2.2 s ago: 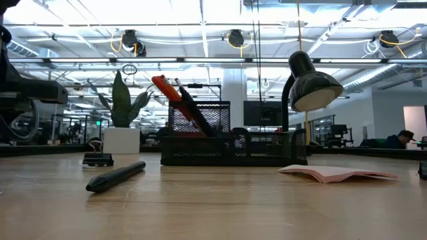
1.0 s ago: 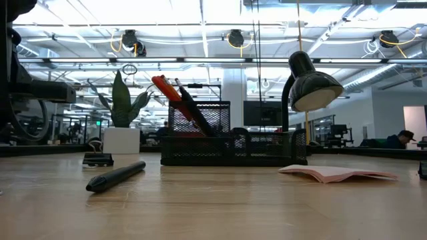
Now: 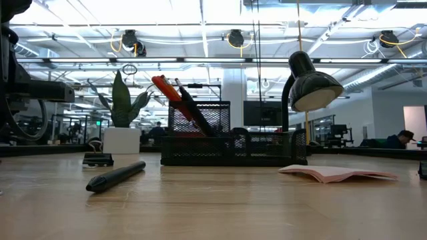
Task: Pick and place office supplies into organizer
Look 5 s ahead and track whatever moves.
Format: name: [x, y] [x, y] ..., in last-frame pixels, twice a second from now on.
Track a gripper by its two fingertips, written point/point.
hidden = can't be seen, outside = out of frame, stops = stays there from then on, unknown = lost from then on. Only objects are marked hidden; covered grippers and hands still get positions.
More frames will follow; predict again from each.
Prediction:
black pen with clip: hidden hidden [2, 141] [13, 130] [20, 122] [29, 104] hidden hidden hidden hidden hidden
black robot gripper: outside outside [0, 142]/[17, 143] [20, 130]/[35, 132] [32, 121]/[47, 122] [42, 103]/[58, 105] outside outside outside outside outside

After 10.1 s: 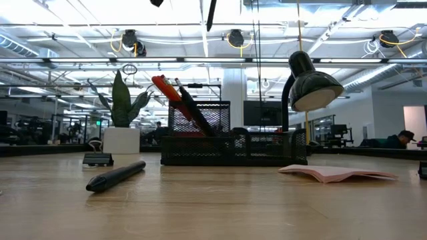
black pen with clip: [213, 2] [211, 22] [208, 23] [202, 19] [214, 19] [221, 27] [217, 44] [220, 53] [220, 58] [221, 72] [222, 85]
black robot gripper: outside [214, 8]/[211, 14] [211, 9]/[208, 15] [205, 6]/[201, 12] [217, 6]/[213, 11] [224, 12]/[220, 17] [221, 31]/[217, 35] [223, 39]/[220, 43] [223, 45]/[219, 48] [225, 55]/[221, 58] [228, 65]/[223, 68]

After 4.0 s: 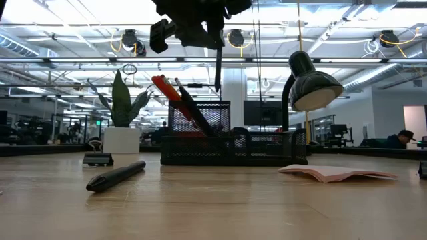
black pen with clip: [220, 59] [221, 72] [222, 86] [223, 98] [223, 95] [224, 93] [225, 98] [226, 100] [226, 104] [225, 110] [225, 110]
black robot gripper: [223, 45]/[219, 49] [225, 55]/[221, 58] [228, 65]/[224, 68] [230, 74]/[225, 77] [232, 72]/[227, 74] [234, 71]/[229, 73] [237, 75]/[231, 77] [238, 78]/[231, 79] [240, 79]/[229, 79] [241, 71]/[226, 72] [237, 43]/[223, 45]

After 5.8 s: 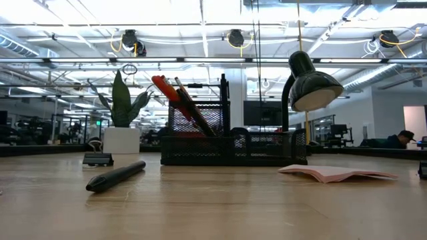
black robot gripper: outside outside outside outside outside outside outside outside [72, 13]/[90, 0] [60, 38]/[81, 27] [56, 45]/[78, 33]

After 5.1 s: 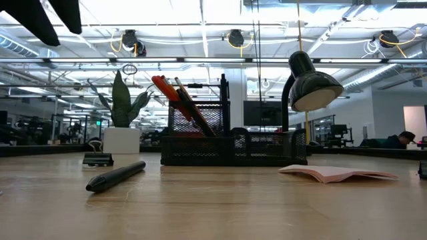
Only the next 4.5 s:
black stylus pen: [117, 176] [117, 176] [117, 176] [117, 176] [117, 176] [117, 176] [117, 176] [117, 176] [128, 177] [129, 176]
black robot gripper: [56, 45]/[78, 33] [72, 33]/[95, 17] [94, 43]/[119, 27] [118, 77]/[146, 63] [123, 100]/[150, 86] [124, 127]/[150, 117] [125, 129]/[151, 121] [119, 149]/[145, 143] [123, 169]/[149, 164] [120, 174]/[148, 169]

